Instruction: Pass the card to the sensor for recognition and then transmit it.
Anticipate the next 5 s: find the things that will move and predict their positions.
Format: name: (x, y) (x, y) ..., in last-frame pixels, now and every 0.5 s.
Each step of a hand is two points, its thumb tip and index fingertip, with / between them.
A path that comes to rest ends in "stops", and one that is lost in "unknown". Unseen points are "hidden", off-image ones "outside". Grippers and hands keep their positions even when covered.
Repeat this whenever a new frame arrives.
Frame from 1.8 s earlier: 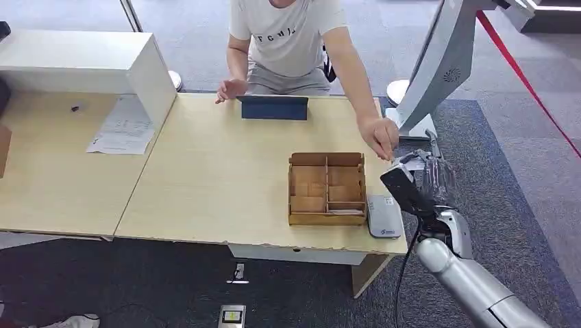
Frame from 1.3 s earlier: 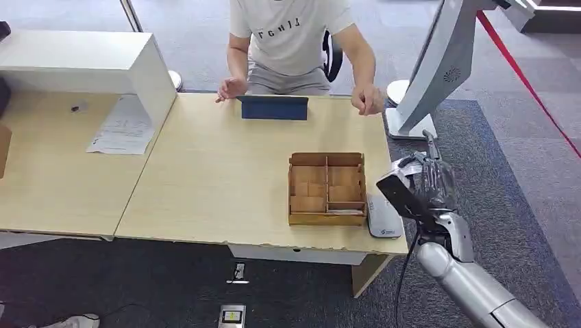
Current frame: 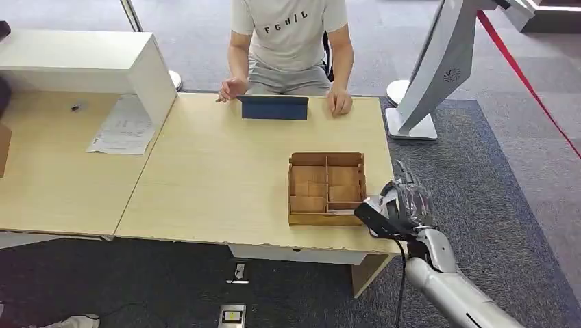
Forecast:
white ID card: (389, 197) (393, 200) (393, 206) (391, 213) (388, 216) (369, 180) (346, 170) (331, 163) (340, 130) (341, 128) (338, 106)
robot hand: (384, 194)/(392, 185) (389, 196)/(396, 187) (389, 202)/(396, 193) (387, 209)/(394, 200) (383, 212)/(390, 203) (364, 177)/(369, 166) (341, 168)/(344, 155) (326, 161)/(327, 149) (338, 135)/(339, 122) (339, 134)/(339, 122) (330, 153)/(334, 116)
human hand on the right: (330, 108)/(335, 115) (330, 108)/(335, 115) (330, 108)/(335, 115) (330, 108)/(335, 115) (330, 108)/(335, 115) (330, 107)/(335, 114) (325, 104)/(331, 112) (321, 104)/(328, 116) (321, 123)/(332, 136) (327, 122)/(338, 128) (333, 100)/(343, 104)

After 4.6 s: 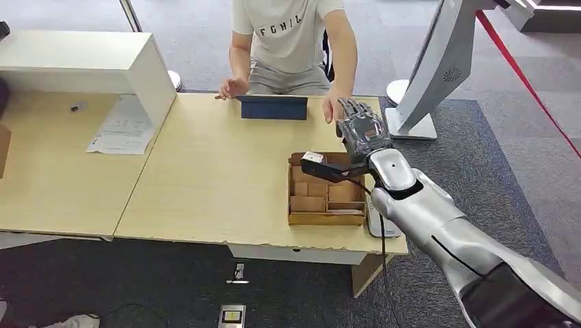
white ID card: (341, 128) (338, 101) (333, 101) (329, 109) stops
robot hand: (340, 134)/(340, 122) (327, 158)/(333, 114) (334, 173)/(346, 125) (345, 187)/(364, 141) (328, 236)/(345, 182) (331, 235)/(338, 180) (334, 232)/(336, 178) (338, 232)/(341, 179) (341, 234)/(342, 183) (343, 236)/(345, 185) (347, 236)/(351, 185)
human hand on the left: (239, 86)/(215, 98) (239, 86)/(215, 98) (239, 86)/(216, 98) (239, 86)/(216, 99) (239, 86)/(216, 99) (250, 74)/(234, 77) (275, 65)/(268, 68) (307, 64)/(308, 76) (311, 56)/(318, 68) (309, 47)/(318, 62) (308, 57)/(312, 70)
human hand on the right: (328, 121)/(340, 127) (335, 95)/(344, 99) (331, 95)/(340, 97) (326, 101)/(333, 102) (323, 109)/(329, 122) (303, 82)/(303, 95) (293, 63)/(288, 77) (300, 60)/(295, 75) (306, 58)/(301, 73) (302, 57)/(292, 70) (297, 60)/(283, 73)

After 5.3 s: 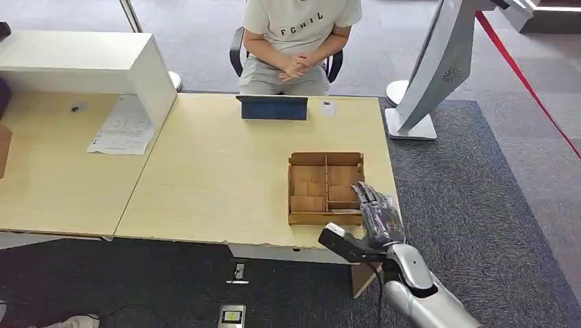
robot hand: (348, 236)/(352, 186) (342, 233)/(347, 184) (337, 231)/(341, 183) (337, 229)/(340, 181) (344, 227)/(346, 178) (346, 227)/(347, 178) (343, 229)/(345, 181) (342, 230)/(343, 181) (342, 225)/(344, 186) (342, 219)/(345, 193) (341, 213)/(346, 199)

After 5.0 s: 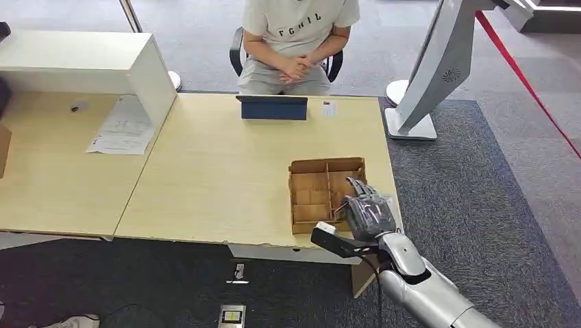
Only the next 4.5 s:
tan card: (343, 207) (333, 185) (322, 163) (333, 106) (341, 103) (345, 99) (348, 94) (350, 93) (348, 96) (348, 98)
robot hand: (341, 213)/(346, 199) (331, 186)/(336, 174) (321, 159)/(327, 148) (330, 111)/(334, 101) (340, 113)/(342, 97) (388, 129)/(396, 111) (437, 145)/(449, 125) (466, 154)/(481, 133) outside outside
human hand on the left: (303, 60)/(308, 70) (268, 79)/(266, 88) (232, 98)/(223, 106) stops
human hand on the right: (298, 60)/(281, 77) (306, 57)/(295, 71) (315, 54)/(310, 64) (320, 92)/(326, 106) (333, 106)/(342, 108) (337, 101)/(346, 104) (341, 97)/(350, 100) stops

